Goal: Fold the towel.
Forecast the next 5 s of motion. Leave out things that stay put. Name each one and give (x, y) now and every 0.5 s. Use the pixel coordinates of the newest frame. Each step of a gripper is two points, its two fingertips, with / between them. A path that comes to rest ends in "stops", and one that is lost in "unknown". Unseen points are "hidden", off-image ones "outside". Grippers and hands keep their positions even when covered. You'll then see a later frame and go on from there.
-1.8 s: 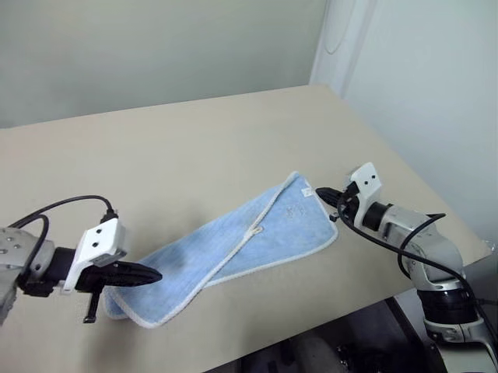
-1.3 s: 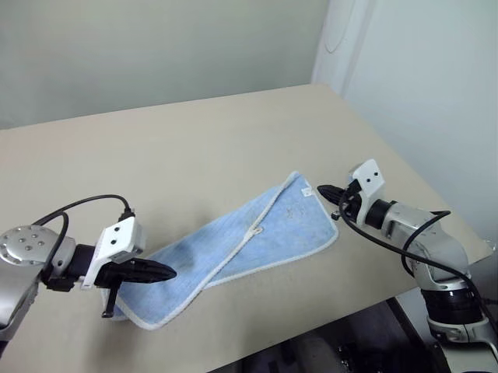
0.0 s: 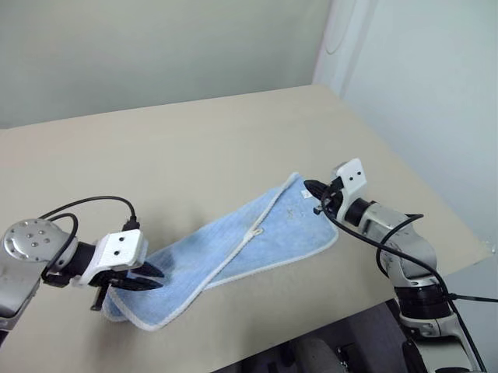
left gripper: (163, 286)/(164, 276) (166, 287)/(167, 277) (164, 310)/(173, 274) (157, 329)/(174, 283) (156, 334)/(174, 290) (159, 318)/(168, 288) (154, 292)/(157, 276) (148, 271)/(147, 264) (139, 266)/(138, 259) (131, 273)/(131, 266) (130, 263)/(129, 256)
right gripper: (303, 183)/(306, 181) (300, 187)/(306, 180) (295, 191)/(307, 179) (293, 193)/(308, 181) (293, 196)/(309, 184) (294, 197)/(309, 186) (294, 197)/(309, 186) (294, 195)/(310, 179) (294, 191)/(307, 168) (288, 198)/(296, 172) (290, 194)/(296, 170)

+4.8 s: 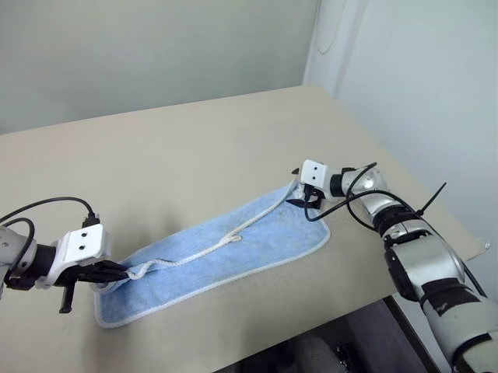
light blue towel: (218, 249) (219, 237) (219, 225) (215, 200) (201, 169) (205, 225) (209, 236) (213, 218) (217, 187) (216, 211) (213, 222)
left gripper: (128, 276)/(128, 269) (132, 244)/(130, 237) (136, 212)/(131, 206) (129, 182)/(123, 179) (104, 168)/(97, 164) (89, 228)/(81, 224) (98, 240)/(91, 235) (108, 227)/(101, 222) (113, 213)/(106, 208) (116, 230)/(108, 225) (121, 233)/(114, 229)
right gripper: (286, 200)/(292, 173) (298, 185)/(302, 167) (310, 170)/(312, 162) (323, 153)/(325, 147) (336, 137)/(339, 129) (330, 228)/(335, 219) (329, 244)/(334, 234) (332, 217)/(336, 208) (341, 164)/(344, 157) (337, 187)/(340, 180) (323, 188)/(327, 181)

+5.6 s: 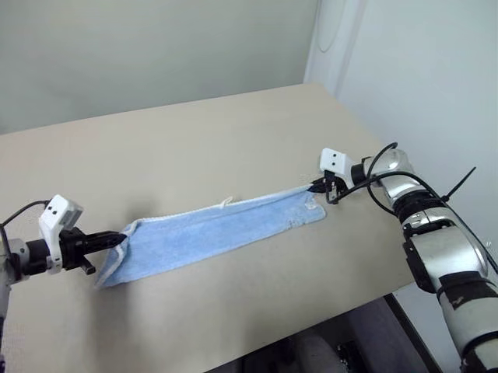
left gripper: (127, 236)/(121, 233) (132, 238)/(119, 231) (135, 243)/(114, 229) (147, 246)/(127, 229) (171, 257)/(155, 233) (189, 260)/(176, 233) (196, 256)/(183, 229) (200, 255)/(187, 228) stops
right gripper: (307, 190)/(310, 183) (305, 189)/(310, 174) (303, 188)/(310, 164) (322, 181)/(329, 175) (326, 189)/(334, 200) (316, 204)/(326, 220) (313, 204)/(323, 221) (296, 197)/(307, 216) (286, 199)/(297, 216) (296, 205)/(303, 214) (303, 205)/(308, 209)

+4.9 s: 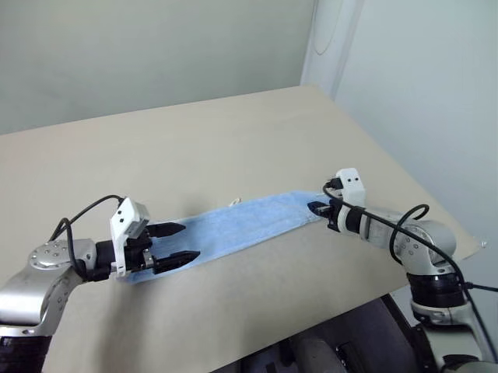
light blue towel: (219, 235) (210, 235) (202, 237) (198, 238) (196, 239) (195, 241) (195, 241) (195, 241) (196, 240) (201, 237) (203, 235)
left gripper: (200, 253)/(186, 227) (199, 249)/(184, 225) (202, 250)/(184, 227) (202, 252)/(185, 228) (189, 248)/(171, 226) (167, 241)/(147, 223) (139, 237)/(117, 226) (107, 263)/(93, 263) (121, 285)/(115, 289) (139, 266)/(134, 276) (150, 249)/(146, 260)
right gripper: (307, 204)/(313, 211) (283, 206)/(289, 204) (253, 226)/(256, 221) (233, 234)/(239, 220) (233, 217)/(236, 204) (237, 198)/(240, 196) (233, 214)/(235, 212) (230, 189)/(233, 186) (228, 197)/(231, 194) (232, 201)/(235, 198) (239, 204)/(242, 202)

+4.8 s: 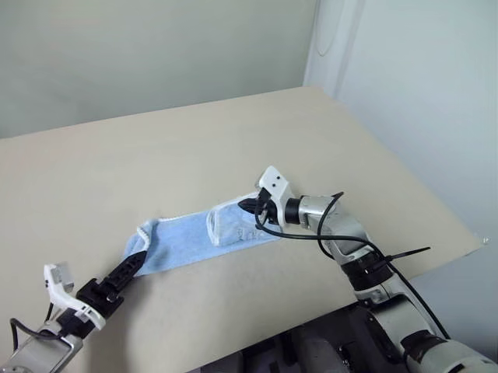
light blue towel: (203, 235) (203, 235) (219, 225) (232, 224) (242, 225) (244, 226) (244, 227) (244, 227) (247, 227) (247, 227) (239, 221)
left gripper: (147, 251)/(142, 264) (153, 246)/(151, 255) (188, 220)/(183, 223) (225, 217)/(219, 217) (258, 222)/(252, 220) (274, 219)/(253, 210) (254, 195)/(232, 188) (223, 201)/(202, 188) (230, 216)/(212, 198) (241, 221)/(226, 206) (231, 216)/(225, 214)
right gripper: (237, 204)/(240, 201) (240, 205)/(244, 203) (271, 182)/(274, 180) (291, 174)/(294, 172) (295, 177)/(298, 175) (293, 178)/(296, 176) (291, 174)/(294, 173) (244, 174)/(247, 172) (255, 203)/(258, 201) (263, 212)/(266, 209) (264, 209)/(267, 207)

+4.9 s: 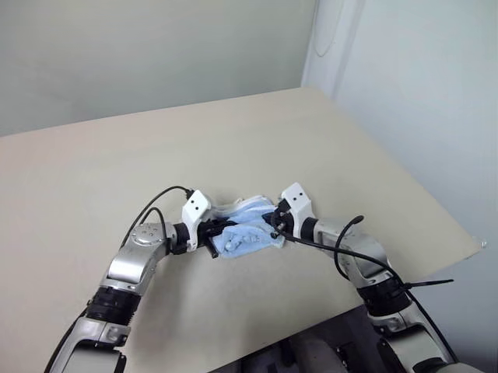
light blue towel: (245, 226) (216, 200) (214, 229) (215, 240) stops
left gripper: (238, 224)/(233, 221) (202, 186)/(195, 185) (206, 223)/(199, 219) (211, 234)/(201, 223) (191, 222)/(178, 216) (162, 237)/(156, 237) (188, 241)/(182, 241) (180, 231)/(174, 232) (180, 228)/(174, 229) (181, 226)/(175, 228) (185, 227)/(179, 229)
right gripper: (261, 216)/(265, 214) (275, 181)/(278, 180) (270, 183)/(273, 181) (266, 184)/(269, 183) (265, 185)/(268, 184) (259, 188)/(262, 186) (258, 187)/(261, 186) (262, 191)/(269, 186) (252, 212)/(258, 210) (241, 225)/(247, 227) (229, 229)/(236, 231)

